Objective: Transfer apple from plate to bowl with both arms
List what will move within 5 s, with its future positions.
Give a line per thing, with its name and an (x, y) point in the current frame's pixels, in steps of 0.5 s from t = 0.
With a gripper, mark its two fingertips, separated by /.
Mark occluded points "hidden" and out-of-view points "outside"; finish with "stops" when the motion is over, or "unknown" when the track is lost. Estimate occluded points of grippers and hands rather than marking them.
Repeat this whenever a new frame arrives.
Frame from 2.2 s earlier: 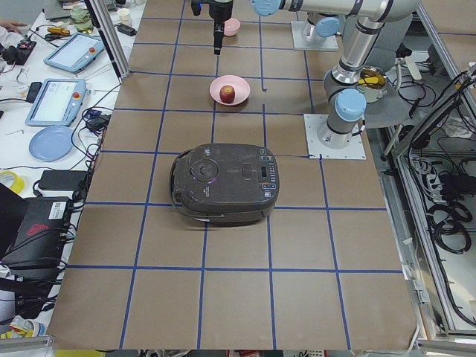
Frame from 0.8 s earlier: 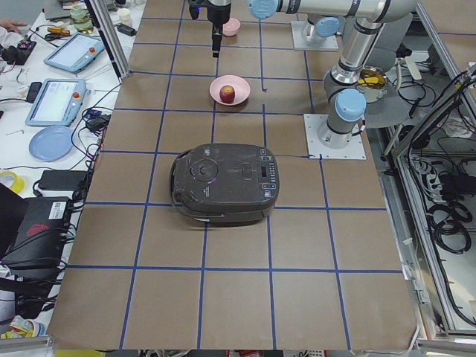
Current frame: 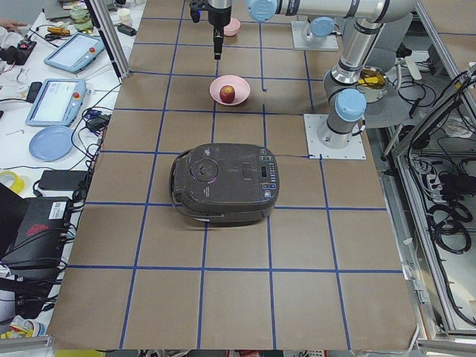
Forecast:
red apple: (228, 94) (228, 94) (228, 94) (228, 94) (228, 94) (228, 94) (228, 94) (224, 86) (220, 77) (223, 57) (225, 47)
small pink bowl: (230, 27) (230, 27) (230, 27) hidden hidden hidden hidden hidden (231, 52) stops
left gripper: (217, 60)/(218, 54) (220, 67)/(220, 61) (223, 74)/(223, 68) (224, 83)/(224, 76) (226, 91)/(225, 84) (228, 100)/(226, 91) (228, 99)/(225, 92) (225, 91)/(222, 85) (222, 82)/(219, 76) (226, 61)/(221, 55) (229, 51)/(223, 46)
right gripper: outside outside (230, 24)/(230, 19) (230, 28)/(230, 24) (230, 34)/(230, 31) (230, 39)/(230, 37) (231, 46)/(231, 44) (229, 40)/(229, 37) (227, 32)/(227, 28) outside outside

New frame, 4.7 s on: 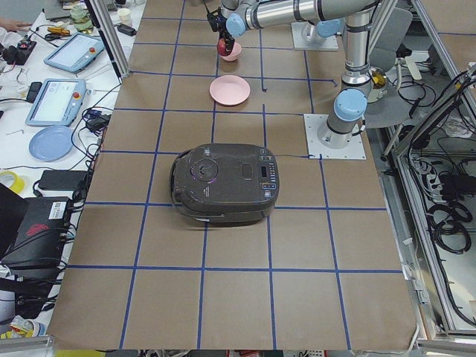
left gripper: (228, 51)/(222, 46) (230, 51)/(224, 46) (232, 50)/(226, 45) (234, 51)/(226, 46) (235, 53)/(226, 47) (231, 56)/(224, 50) (223, 60)/(220, 55) (216, 64)/(214, 59) (209, 69)/(208, 63) (212, 61)/(212, 56) (214, 56)/(215, 51)

